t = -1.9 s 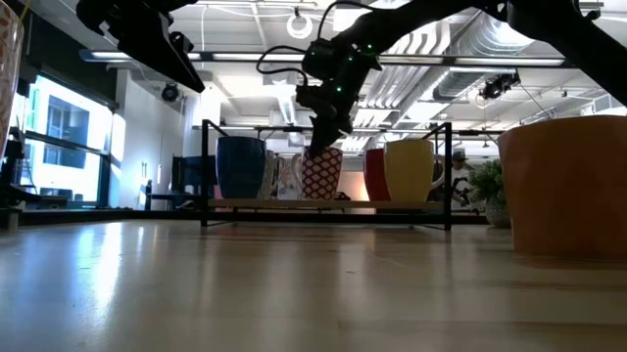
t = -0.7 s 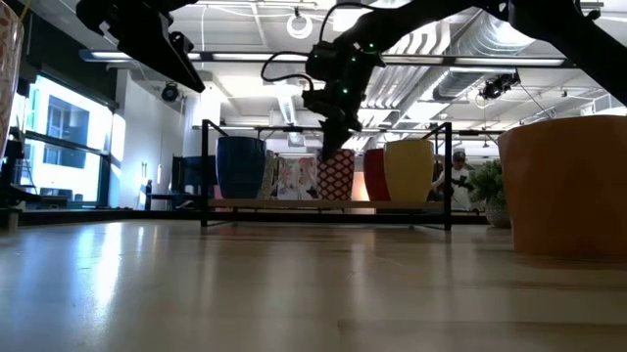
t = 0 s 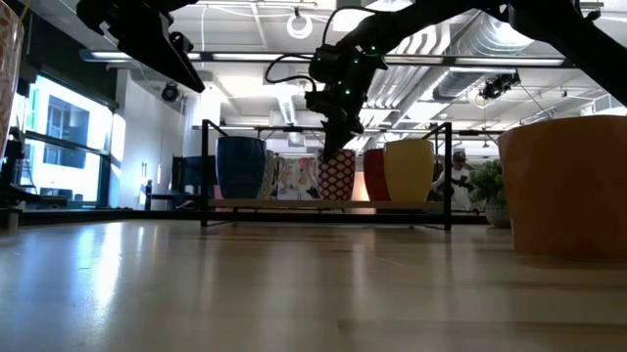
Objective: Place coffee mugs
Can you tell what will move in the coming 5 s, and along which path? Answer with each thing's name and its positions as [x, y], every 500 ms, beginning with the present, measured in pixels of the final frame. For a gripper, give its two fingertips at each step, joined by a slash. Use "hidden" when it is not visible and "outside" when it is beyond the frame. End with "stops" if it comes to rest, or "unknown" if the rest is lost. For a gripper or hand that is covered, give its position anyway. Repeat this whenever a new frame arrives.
robot's left gripper: [202, 90]/[193, 85] [202, 90]/[193, 85] [202, 90]/[193, 85] [202, 90]/[194, 86] [202, 90]/[194, 86] [203, 91]/[194, 87] [204, 92]/[196, 89] [209, 89]/[201, 86] [221, 77]/[214, 74] stops
robot's right gripper: [325, 161]/[325, 161] [326, 161]/[326, 161] [328, 162]/[328, 162] [328, 162]/[328, 162] [329, 164]/[330, 164] [326, 162]/[329, 162] [321, 99]/[324, 103] [335, 54]/[335, 61] [357, 59]/[355, 68] [401, 74]/[395, 83] [474, 72]/[465, 80]

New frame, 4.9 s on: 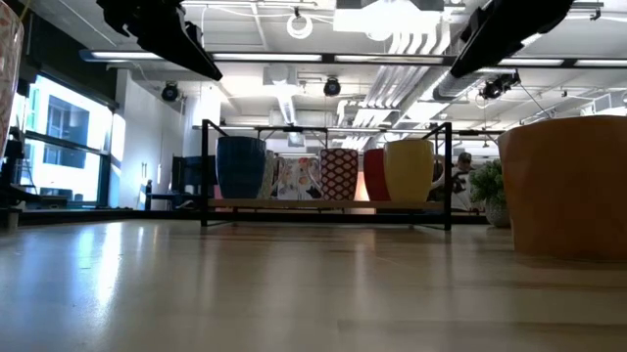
orange mug: [575, 187] [575, 187] [575, 187] [575, 187] [575, 187] [565, 187] [499, 143] [407, 96] [312, 119] [317, 129] [328, 141]
robot's left gripper: [220, 77]/[214, 75] [221, 77]/[214, 74] [221, 77]/[214, 74] [220, 77]/[215, 73] [220, 77]/[215, 73] [220, 77]/[215, 73] [220, 78]/[215, 74] [220, 78]/[215, 74] [216, 82]/[209, 80] [207, 91]/[198, 91] [207, 91]/[198, 91]
robot's right gripper: [464, 69]/[456, 76] [498, 91]/[489, 97] [521, 100]/[511, 106] [528, 140]/[517, 143] [536, 178]/[523, 178] [522, 193]/[514, 192] [458, 162]/[458, 162] [389, 92]/[389, 92] [311, 121]/[311, 121] [322, 131]/[322, 131] [343, 144]/[343, 144]

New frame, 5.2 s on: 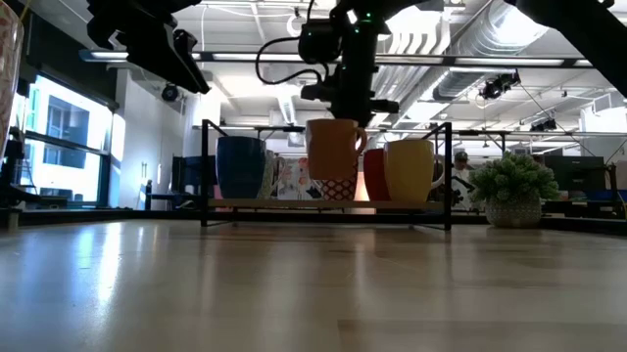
orange mug: [333, 149] [341, 154] [345, 160] [341, 168] stops
robot's left gripper: [207, 91]/[199, 91] [207, 91]/[199, 91] [207, 91]/[199, 91] [207, 92]/[198, 91] [206, 92]/[197, 92] [203, 95]/[194, 95] [203, 95]/[194, 95] [203, 95]/[193, 96] [213, 71]/[205, 67] [221, 48]/[217, 37] [232, 45]/[233, 35]
robot's right gripper: [345, 150]/[345, 150] [358, 156]/[358, 156] [362, 156]/[362, 156] [356, 170]/[356, 170] [358, 170]/[358, 170] [355, 171]/[359, 170] [349, 162]/[356, 161] [348, 63]/[354, 65] [367, 25]/[371, 26] [379, 62]/[381, 67] [395, 52]/[396, 58]

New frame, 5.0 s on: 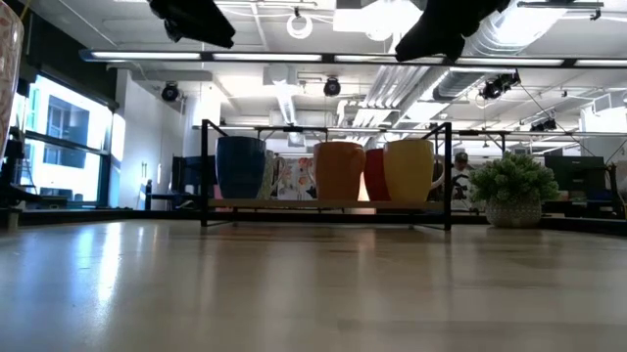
robot's left gripper: [232, 45]/[233, 35] [239, 48]/[240, 42] [292, 82]/[296, 80] [326, 112]/[327, 111] [328, 137]/[327, 138] [328, 137]/[327, 138] [328, 150]/[328, 151] [326, 150]/[326, 151] [333, 143]/[332, 144] [332, 126]/[332, 127] [335, 146]/[335, 148]
robot's right gripper: [395, 52]/[396, 58] [363, 51]/[366, 55] [362, 46]/[365, 51] [379, 74]/[382, 78] [379, 74]/[382, 78] [378, 72]/[381, 77] [378, 71]/[381, 76] [378, 71]/[381, 76] [382, 77]/[385, 82] stops

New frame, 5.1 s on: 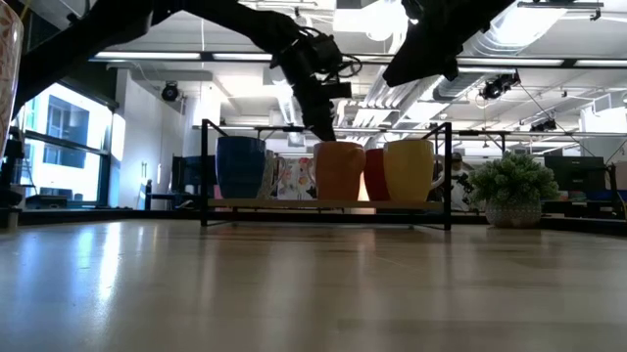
robot's left gripper: [335, 146]/[335, 148] [329, 146]/[329, 149] [327, 148]/[327, 150] [323, 150]/[323, 152] [321, 152]/[321, 154] [323, 151]/[323, 153] [335, 141]/[334, 143] [331, 131]/[330, 132] [329, 136]/[328, 136] [329, 143]/[329, 144] [329, 148]/[328, 149]
robot's right gripper: [383, 79]/[386, 84] [383, 78]/[386, 83] [383, 77]/[385, 82] [383, 76]/[385, 82] [383, 76]/[385, 81] [383, 75]/[385, 81] [383, 75]/[385, 81] [383, 75]/[385, 81] [383, 75]/[385, 81] [383, 73]/[385, 79] [382, 66]/[384, 72]

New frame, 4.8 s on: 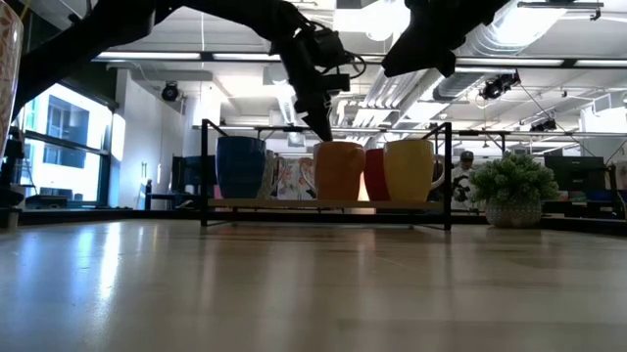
red and white patterned mug: [331, 175] [331, 175] [331, 175] [331, 175] [331, 175] [330, 175] [325, 174] [320, 174] [319, 171] [320, 159] [321, 147]
robot's left gripper: [329, 144]/[328, 145] [329, 149]/[328, 150] [330, 149]/[329, 150] [331, 158]/[330, 159] [332, 157]/[331, 159] [332, 158]/[332, 158] [324, 160]/[324, 160] [319, 157]/[319, 158] [316, 153]/[316, 153] [319, 148]/[319, 148] [321, 127]/[321, 127]

